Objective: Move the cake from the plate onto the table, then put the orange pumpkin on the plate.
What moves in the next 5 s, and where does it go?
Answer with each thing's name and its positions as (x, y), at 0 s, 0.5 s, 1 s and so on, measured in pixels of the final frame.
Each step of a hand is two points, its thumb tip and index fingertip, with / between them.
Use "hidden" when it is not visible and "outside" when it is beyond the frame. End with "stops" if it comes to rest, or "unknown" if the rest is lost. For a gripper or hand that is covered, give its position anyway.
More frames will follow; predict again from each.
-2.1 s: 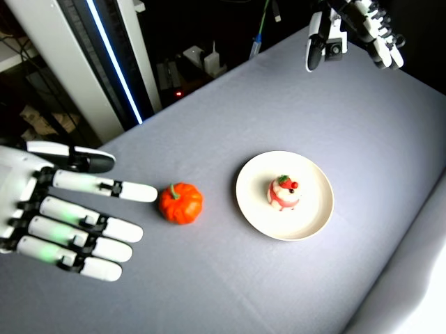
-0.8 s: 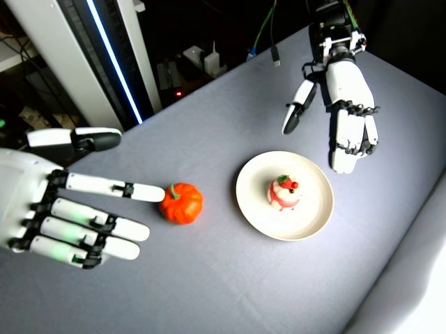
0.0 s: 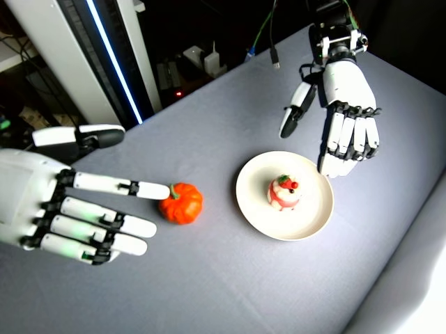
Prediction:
strawberry cake: (284, 193) (284, 193) (284, 193) (284, 193) (285, 193) (286, 194) (288, 190) (307, 156) (311, 141) (315, 126) (317, 121)
right hand: (282, 136)/(324, 174) (275, 146)/(314, 188) (269, 160)/(306, 204) (271, 172)/(299, 213) (273, 177)/(294, 212) (275, 179)/(291, 209) (275, 177)/(290, 204) (292, 145)/(310, 169) (296, 132)/(312, 154) (300, 119)/(313, 138) (302, 105)/(329, 124)

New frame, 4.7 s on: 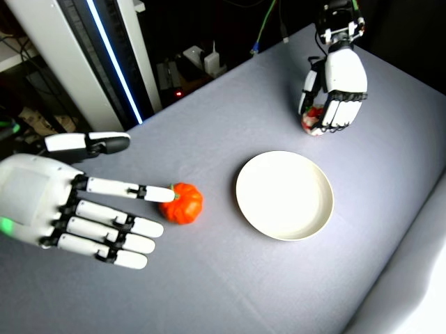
orange pumpkin: (180, 203) (180, 203) (180, 203) (180, 203) (180, 203) (180, 203) (180, 203) (182, 202) (170, 209) hidden hidden
left hand: (128, 140)/(174, 196) (128, 140)/(173, 196) (128, 140)/(173, 196) (133, 145)/(180, 197) (145, 158)/(197, 199) (157, 171)/(214, 202) (159, 184)/(212, 205) (167, 185)/(208, 207) (157, 190)/(195, 219) (200, 185)/(234, 209) (244, 179)/(272, 199)
right hand: (302, 114)/(314, 132) (303, 99)/(340, 118) (304, 85)/(366, 104) (307, 72)/(383, 90) (314, 63)/(387, 76) (321, 54)/(392, 62) (322, 57)/(378, 70) (318, 60)/(370, 75) (315, 61)/(369, 77) (308, 69)/(360, 86) (302, 76)/(352, 94)

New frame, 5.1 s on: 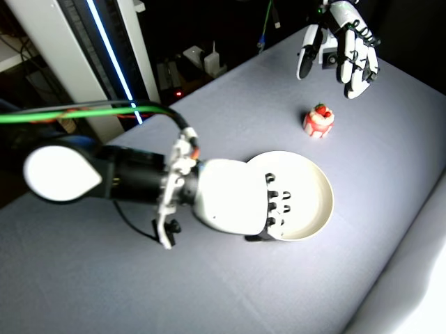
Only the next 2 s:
left hand: (252, 178)/(280, 197) (272, 172)/(298, 184) (277, 173)/(303, 184) (272, 180)/(301, 193) (271, 179)/(314, 191)
right hand: (300, 78)/(350, 96) (294, 83)/(344, 103) (290, 86)/(339, 103) (288, 87)/(334, 96) (287, 90)/(328, 95)

